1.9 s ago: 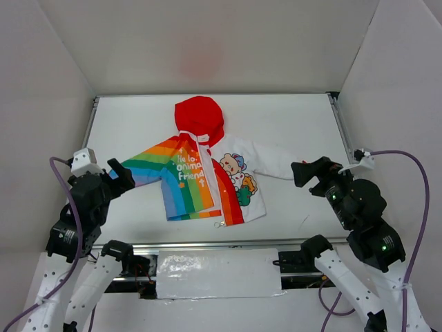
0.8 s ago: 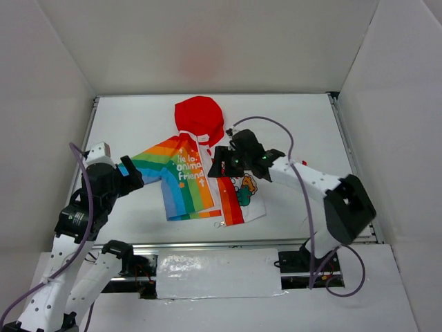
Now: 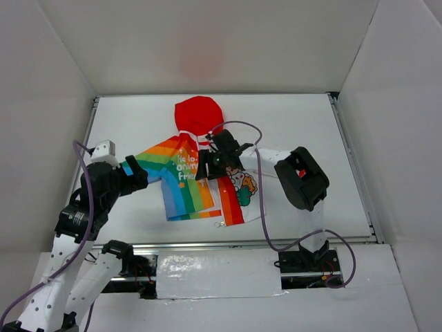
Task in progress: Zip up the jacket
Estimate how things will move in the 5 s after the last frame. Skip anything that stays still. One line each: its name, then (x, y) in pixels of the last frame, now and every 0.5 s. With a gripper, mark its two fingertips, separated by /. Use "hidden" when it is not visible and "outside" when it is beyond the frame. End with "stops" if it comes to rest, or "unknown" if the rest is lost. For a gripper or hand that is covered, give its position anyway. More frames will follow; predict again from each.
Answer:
robot's left gripper: (122, 178)/(146, 172) (122, 177)/(146, 172) (133, 177)/(154, 173) (168, 207)/(181, 203) (171, 205)/(182, 201) (161, 201)/(175, 196) (161, 202)/(175, 198) (166, 206)/(178, 202) (176, 214)/(184, 211) (178, 212)/(185, 210) (179, 211)/(185, 209)
robot's right gripper: (196, 179)/(208, 179) (200, 185)/(203, 185) (199, 188)/(199, 188) (190, 178)/(190, 178) (184, 188)/(185, 189) (192, 204)/(198, 208) (198, 211)/(199, 212) (194, 207)/(194, 207) (188, 202)/(188, 202) (186, 205)/(186, 205) (185, 205)/(185, 205)

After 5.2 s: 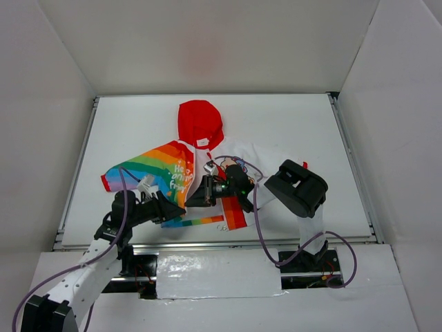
robot's right gripper: (185, 205)/(185, 205) (185, 205)/(185, 205) (185, 206)/(185, 206) (184, 205)/(186, 207) (183, 207)/(183, 207) (183, 208)/(183, 208) (189, 203)/(195, 206) (217, 214)/(228, 213) (232, 223)/(242, 220) (228, 224)/(239, 221) (228, 226)/(238, 224)

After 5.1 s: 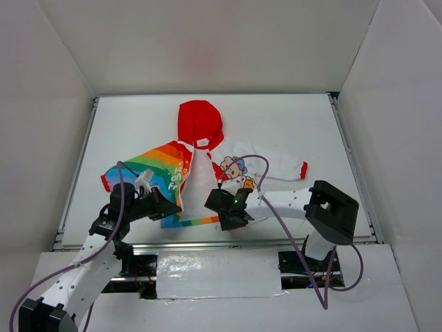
robot's left gripper: (180, 208)/(180, 208) (181, 208)/(181, 208) (181, 209)/(181, 209) (181, 208)/(181, 208) (181, 208)/(181, 208) (182, 208)/(182, 208) (185, 201)/(185, 201) (188, 197)/(188, 197) (187, 193)/(187, 193) stops
robot's right gripper: (227, 226)/(237, 224) (227, 227)/(238, 224) (228, 225)/(239, 222) (229, 226)/(238, 223) (229, 225)/(229, 225) (226, 227)/(226, 227) (220, 218)/(220, 218) (214, 208)/(214, 208) (205, 198)/(205, 198) (200, 197)/(200, 197) (199, 193)/(199, 193)

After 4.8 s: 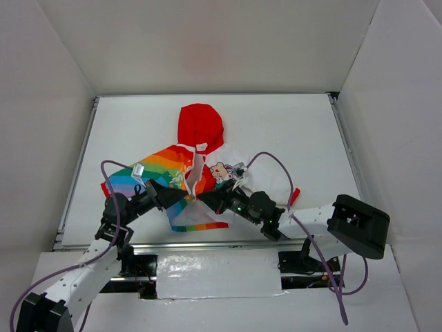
robot's left gripper: (187, 191)/(187, 191) (187, 191)/(187, 191) (187, 190)/(187, 190) (187, 190)/(187, 190) (187, 191)/(187, 191) (187, 191)/(187, 191) (188, 197)/(188, 197) (191, 207)/(191, 207) (192, 207)/(192, 207) (191, 211)/(191, 211) (192, 211)/(192, 211)
robot's right gripper: (198, 194)/(198, 194) (198, 192)/(198, 192) (198, 192)/(198, 192) (198, 191)/(198, 191) (197, 188)/(197, 188) (195, 187)/(195, 187) (193, 191)/(193, 191) (197, 202)/(197, 202) (200, 202)/(200, 202) (199, 206)/(199, 206) (193, 208)/(199, 208)

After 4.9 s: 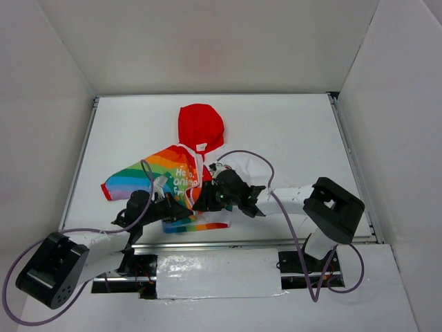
robot's right gripper: (193, 208)/(199, 207) (197, 213)/(208, 212) (197, 219)/(205, 218) (194, 219)/(200, 218) (193, 219)/(197, 218) (194, 220)/(199, 219) (195, 219)/(196, 218) (198, 221)/(198, 221) (195, 219)/(195, 219) (193, 211)/(193, 211) (197, 204)/(197, 204)

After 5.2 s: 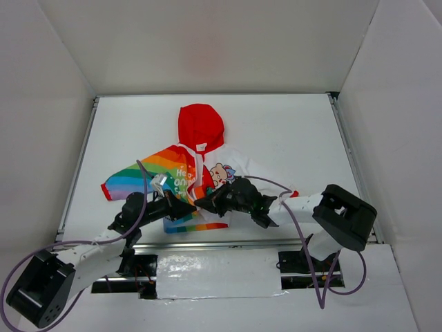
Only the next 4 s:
robot's left gripper: (195, 207)/(195, 207) (199, 212)/(199, 212) (200, 214)/(200, 214) (200, 216)/(200, 216) (188, 219)/(201, 220) (160, 184)/(181, 178) (88, 179)/(111, 163) (85, 190)/(109, 174) (86, 190)/(109, 174)
robot's right gripper: (196, 201)/(196, 201) (200, 185)/(200, 185) (207, 136)/(207, 136) (207, 82)/(207, 82) (213, 101)/(214, 102) (237, 108)/(255, 113) (301, 154)/(324, 159) (309, 169)/(334, 175) (309, 169)/(333, 175)

